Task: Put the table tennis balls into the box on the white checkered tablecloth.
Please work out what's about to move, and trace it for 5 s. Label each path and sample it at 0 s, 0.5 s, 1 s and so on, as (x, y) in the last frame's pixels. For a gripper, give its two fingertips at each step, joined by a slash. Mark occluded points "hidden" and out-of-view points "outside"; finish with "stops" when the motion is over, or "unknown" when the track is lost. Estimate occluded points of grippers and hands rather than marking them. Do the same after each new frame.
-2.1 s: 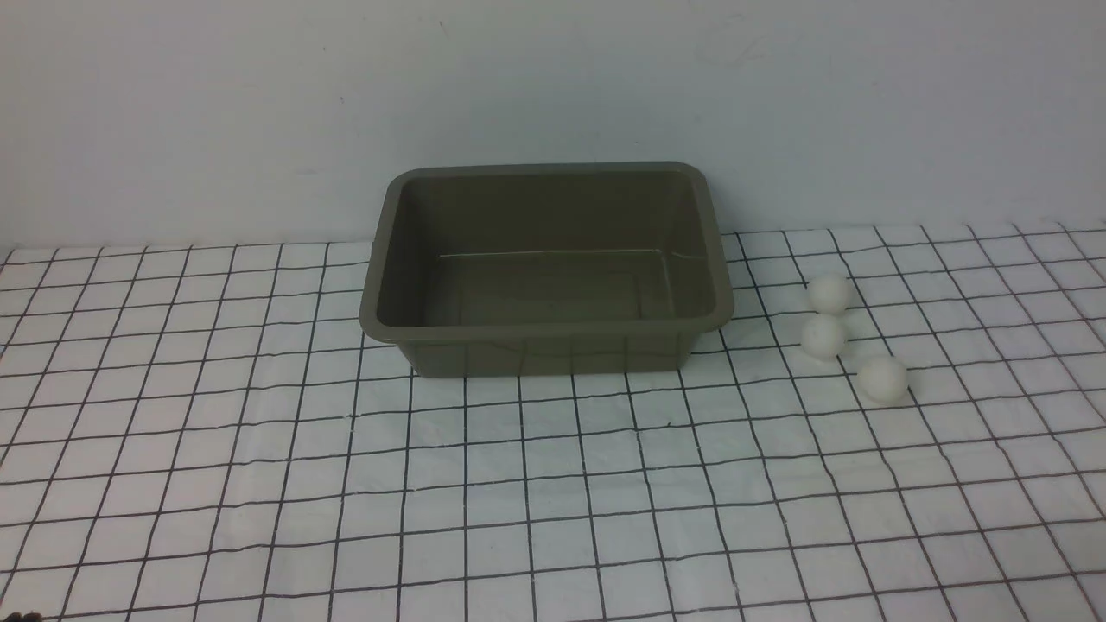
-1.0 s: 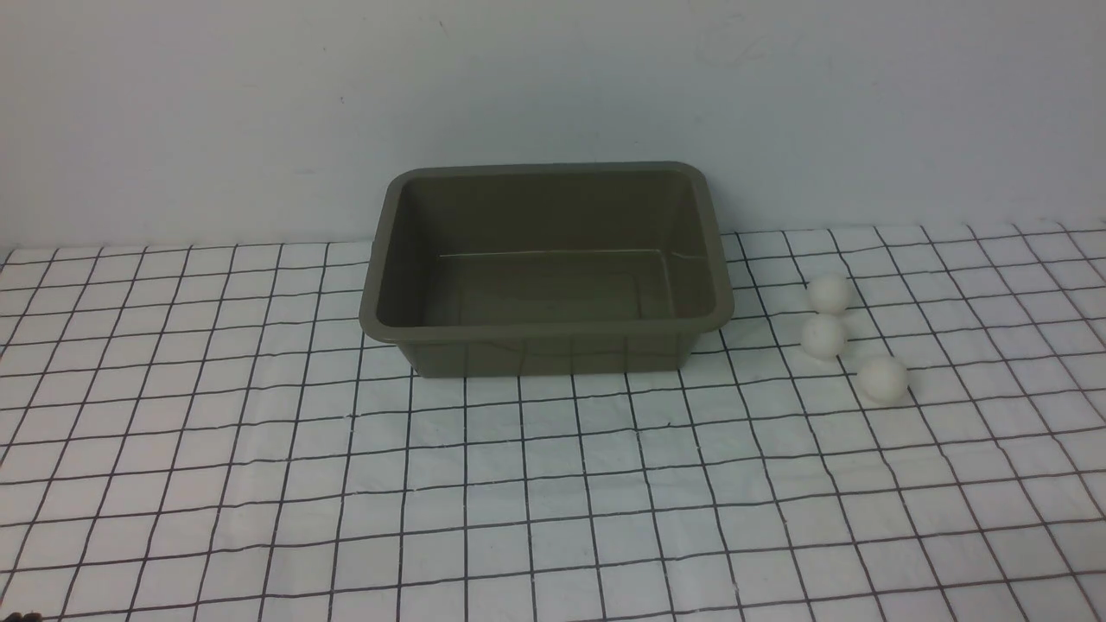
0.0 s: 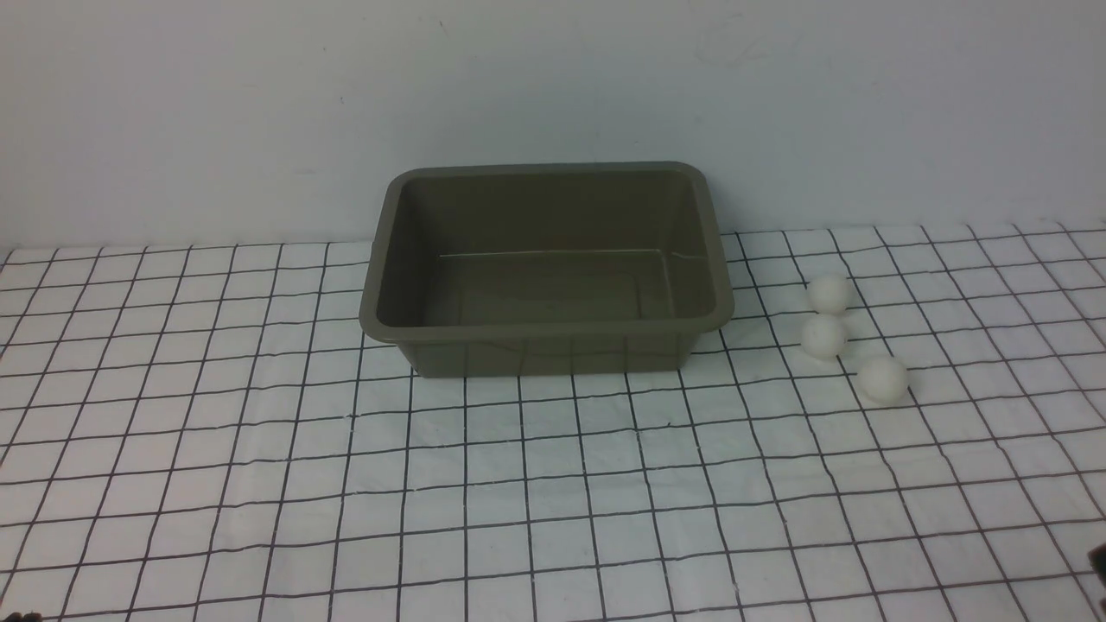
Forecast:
white table tennis ball: (881, 380) (881, 380) (881, 380) (881, 380) (881, 380) (881, 380) (881, 380) (881, 380) (883, 380) (885, 380) (891, 355)
robot's right gripper: outside outside outside outside (926, 288)/(983, 284) (877, 358)/(925, 351) (878, 342)/(927, 335) (874, 335)/(922, 328) (866, 360)/(913, 354) (860, 380)/(906, 374) (857, 396)/(895, 391)

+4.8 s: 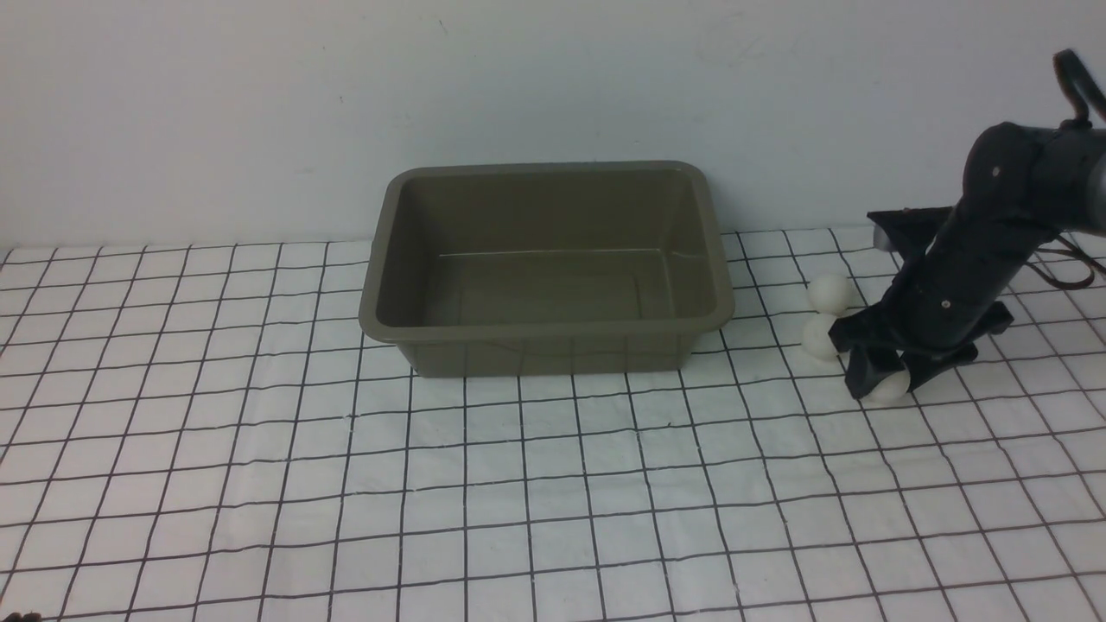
white table tennis ball: (885, 380) (900, 316) (672, 218) (631, 314) (603, 274) (597, 261) (597, 255) (601, 249) (613, 252) (593, 254) (585, 255)
white table tennis ball: (829, 294) (829, 294) (829, 294) (829, 294) (829, 294) (826, 294) (822, 294) (823, 295) (826, 302) (826, 304) (816, 250)
robot's right gripper: (856, 393)/(896, 388) (864, 327)/(905, 321) (669, 224)/(707, 208) (606, 272)/(643, 248) (651, 231)/(692, 206) (803, 187)/(852, 173) (790, 268)/(835, 259) (792, 288)/(835, 277) (791, 300)/(834, 288) (792, 312)/(835, 300) (799, 308)/(836, 297)

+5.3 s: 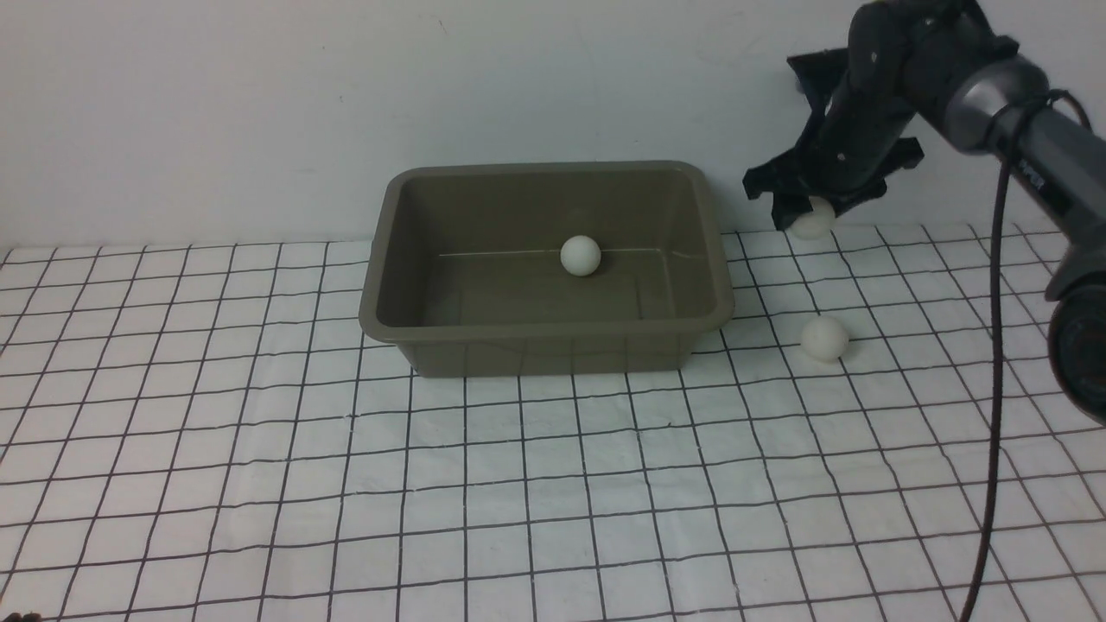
white table tennis ball: (810, 218) (685, 222) (624, 256) (620, 288) (604, 310) (576, 290) (551, 273) (538, 272) (537, 282) (537, 294) (532, 307)
robot's right gripper: (779, 220)/(817, 213) (612, 229)/(648, 214) (589, 277)/(625, 261) (587, 258)/(625, 241) (588, 250)/(633, 228) (746, 103)/(805, 82) (825, 277)/(881, 258) (808, 308)/(862, 290) (797, 332)/(846, 313) (797, 333)/(845, 312) (811, 325)/(861, 309)

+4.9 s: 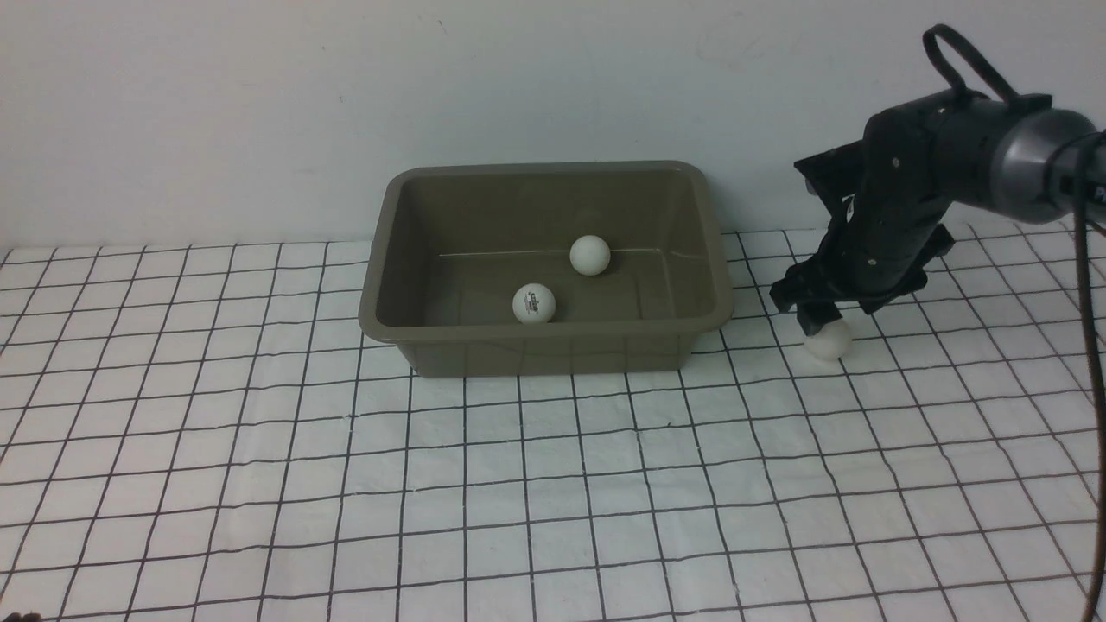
white table tennis ball: (828, 337) (822, 337) (819, 337) (830, 298) (760, 217) (675, 203) (647, 254) (620, 297) (582, 300) (549, 284) (530, 276)
robot's right gripper: (809, 326)/(858, 307) (798, 319)/(847, 303) (794, 348)/(842, 333) (802, 352)/(839, 341) (760, 177)/(800, 167) (600, 252)/(637, 237) (604, 300)/(638, 284) (605, 291)/(644, 271) (598, 261)/(633, 244) (687, 82)/(687, 82) (993, 14)/(993, 14)

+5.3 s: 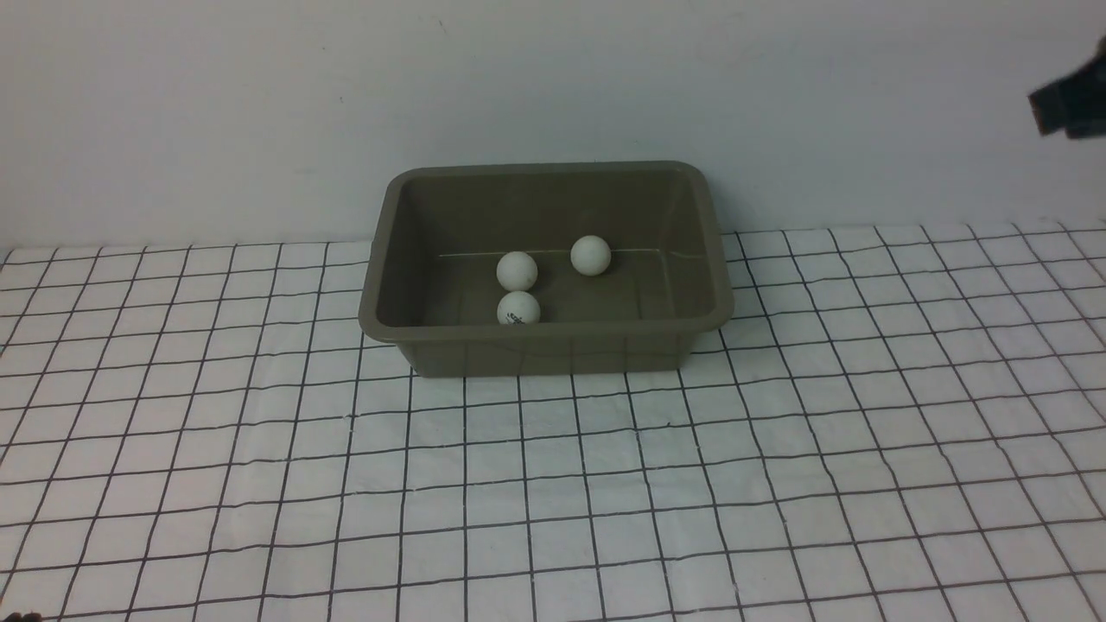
white table tennis ball: (517, 271) (541, 283) (560, 295) (568, 308) (561, 319) stops
robot's right gripper: (1074, 108)/(1075, 107) (1064, 385)/(1069, 384) (983, 505)/(995, 503) (956, 566)/(968, 566) (1054, 529)/(1069, 526) outside outside outside outside stops

